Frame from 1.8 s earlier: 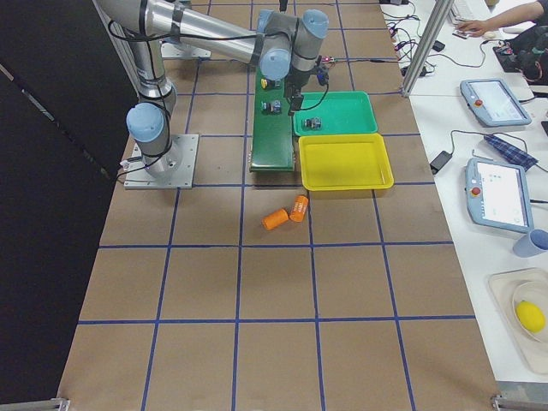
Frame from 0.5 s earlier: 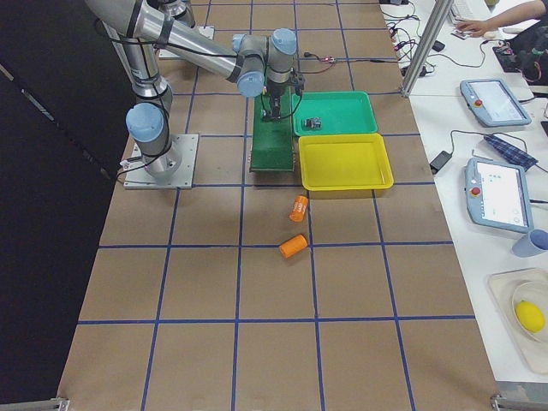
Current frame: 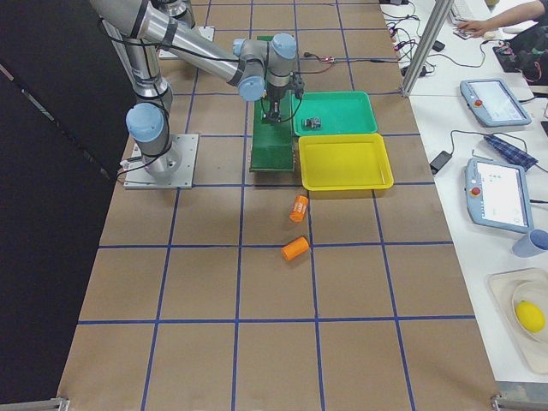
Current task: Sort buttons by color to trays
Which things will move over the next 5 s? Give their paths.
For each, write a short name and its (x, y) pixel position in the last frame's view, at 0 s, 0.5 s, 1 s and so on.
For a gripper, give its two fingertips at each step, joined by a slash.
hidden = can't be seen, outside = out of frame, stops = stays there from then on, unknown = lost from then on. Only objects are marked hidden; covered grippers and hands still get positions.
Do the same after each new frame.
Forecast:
green push button: (271, 117) (281, 112) (308, 104) (311, 104) stops
yellow push button: hidden (271, 96) (271, 98) (271, 101) (271, 103) (271, 107) (270, 110) (270, 113) (270, 116) (270, 119) (290, 119)
robot's right gripper: (271, 114)/(272, 122) (287, 107)/(287, 115) (315, 99)/(316, 107) (316, 95)/(318, 108) (295, 80)/(299, 97) (271, 95)/(274, 112) (268, 101)/(271, 118) (269, 106)/(271, 122) (269, 108)/(272, 125) (270, 114)/(271, 124) (281, 113)/(282, 119)

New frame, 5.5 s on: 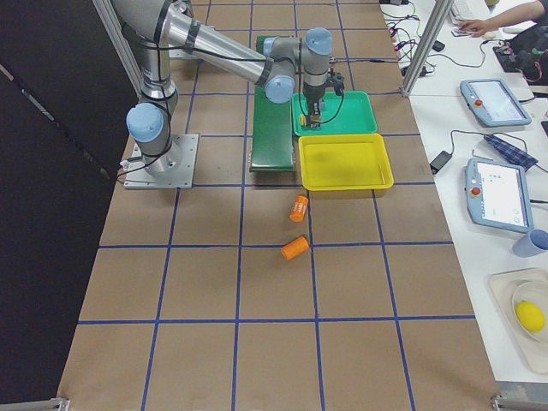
yellow push button: (311, 120) (322, 137) (332, 152) stops
yellow push button: hidden hidden (274, 98) (274, 101) (275, 104) (275, 107) (275, 110) (275, 113) (275, 117) (275, 120) (277, 124)
robot's right gripper: (318, 124)/(319, 130) (330, 146)/(331, 155) (318, 123)/(321, 141) (284, 108)/(285, 125) (271, 114)/(271, 131) (270, 114)/(270, 131) (270, 111)/(269, 128) (270, 110)/(268, 126) (270, 110)/(268, 126) (269, 112)/(268, 129) (272, 119)/(271, 130)

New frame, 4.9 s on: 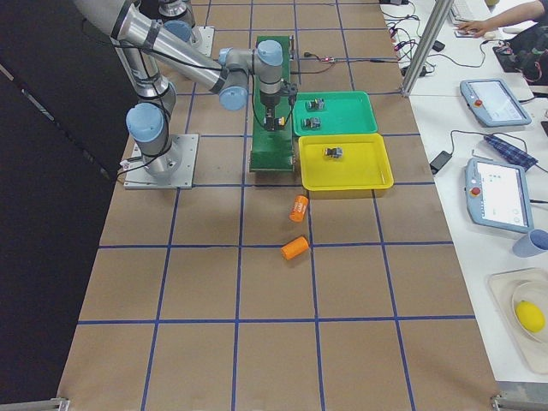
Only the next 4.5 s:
yellow push button: (275, 122) (295, 132) (315, 142) (330, 152) (330, 160) (330, 168) stops
robot's right gripper: (271, 118)/(271, 131) (285, 118)/(284, 125) (320, 134)/(321, 141) (327, 141)/(327, 152) (311, 90)/(312, 107) (281, 44)/(282, 60) (275, 43)/(276, 59) stops

